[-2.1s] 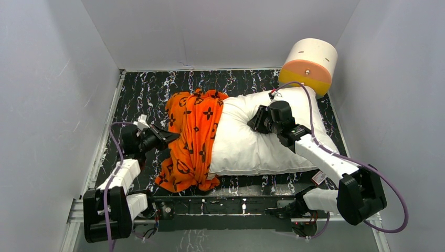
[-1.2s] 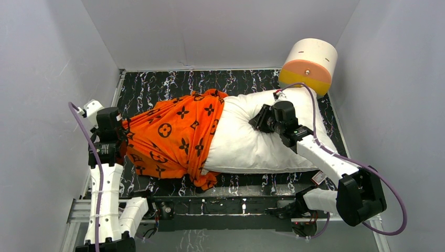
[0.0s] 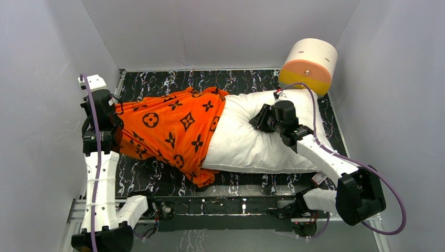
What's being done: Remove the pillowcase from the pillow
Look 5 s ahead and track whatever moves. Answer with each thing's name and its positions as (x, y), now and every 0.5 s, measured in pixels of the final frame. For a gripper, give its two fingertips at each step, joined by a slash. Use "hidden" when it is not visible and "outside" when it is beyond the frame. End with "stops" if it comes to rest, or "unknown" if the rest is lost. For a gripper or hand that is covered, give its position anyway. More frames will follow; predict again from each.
robot's left gripper: (91, 114)/(92, 113) (101, 115)/(126, 106) (167, 141)/(177, 130) (182, 130)/(182, 129) (172, 116)/(173, 116) (137, 118)/(138, 118) (123, 123)/(124, 122) (139, 120)/(158, 113) (181, 140)/(183, 132) (153, 121)/(153, 121) (131, 131)/(144, 125)

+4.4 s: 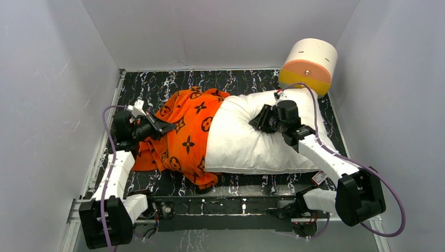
orange patterned pillowcase: (177, 136) (174, 137) (170, 138) (170, 139) (170, 139) (161, 143) (156, 145) (155, 145) (157, 146) (160, 145) (163, 144)
white pillow: (252, 133) (251, 134) (250, 135) (250, 135) (250, 135) (236, 134) (226, 133) (225, 132) (230, 133) (235, 135) (239, 136)
robot's left gripper: (175, 125)/(176, 125) (138, 127)/(139, 126) (137, 119)/(156, 111) (169, 102)/(182, 93) (180, 101)/(180, 101) (152, 109)/(153, 108) (144, 109)/(144, 108) (144, 109)/(144, 108) (143, 108)/(144, 107) (145, 105)/(148, 100) (153, 107)/(159, 96)
robot's right gripper: (251, 123)/(255, 125) (253, 124)/(256, 126) (250, 125)/(254, 126) (249, 128)/(253, 128) (249, 128)/(253, 128) (248, 129)/(251, 130) (244, 119)/(255, 120) (214, 103)/(229, 98) (235, 108)/(235, 108) (246, 109)/(246, 109) (245, 109)/(245, 109)

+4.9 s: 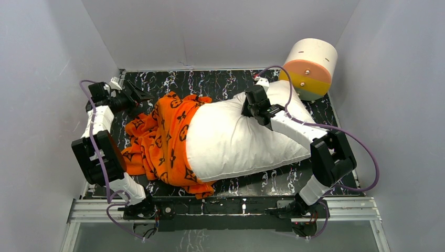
orange patterned pillowcase: (164, 143) (161, 145) (157, 147) (154, 148) (154, 151) (154, 154) (155, 152) (158, 148) (161, 145) stops
white pillow: (239, 136) (238, 136) (238, 136) (239, 136) (241, 136) (244, 135) (247, 133) (248, 128) (249, 123) (249, 123) (251, 118)
robot's left gripper: (146, 109)/(153, 96) (161, 110)/(161, 109) (132, 107)/(133, 107) (102, 118)/(104, 115) (130, 114)/(144, 102) (148, 138)/(163, 128) (155, 149)/(170, 140) (161, 143)/(174, 134) (172, 144)/(186, 138) (172, 147)/(173, 146) (156, 157)/(157, 157)
robot's right gripper: (246, 109)/(246, 109) (245, 110)/(245, 110) (246, 111)/(246, 111) (250, 110)/(250, 110) (244, 105)/(249, 105) (211, 172)/(213, 157) (211, 149)/(211, 149) (206, 139)/(206, 139) (207, 139)/(207, 139) (209, 137)/(209, 137) (213, 128)/(213, 128)

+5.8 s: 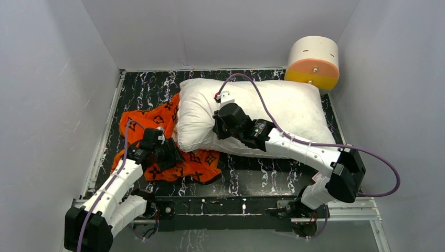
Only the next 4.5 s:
orange patterned pillowcase: (161, 144) (157, 142) (136, 130) (137, 143) (137, 145) stops
white pillow: (253, 118) (255, 118) (255, 120) (251, 125) (248, 127) (248, 127) (248, 128) (245, 133) stops
robot's left gripper: (176, 165)/(185, 160) (156, 134)/(157, 133) (96, 82)/(97, 82) (117, 106)/(120, 105) (143, 116)/(165, 111) (168, 122)/(187, 116) (183, 132)/(192, 129) (172, 139)/(185, 136) (149, 122)/(170, 115) (134, 125)/(157, 117)
robot's right gripper: (215, 128)/(215, 128) (218, 129)/(218, 129) (216, 136)/(216, 136) (206, 144)/(206, 144) (200, 154)/(210, 144) (275, 94)/(299, 96) (286, 120)/(300, 125) (275, 127)/(289, 131) (278, 115)/(296, 116) (280, 114)/(298, 115)

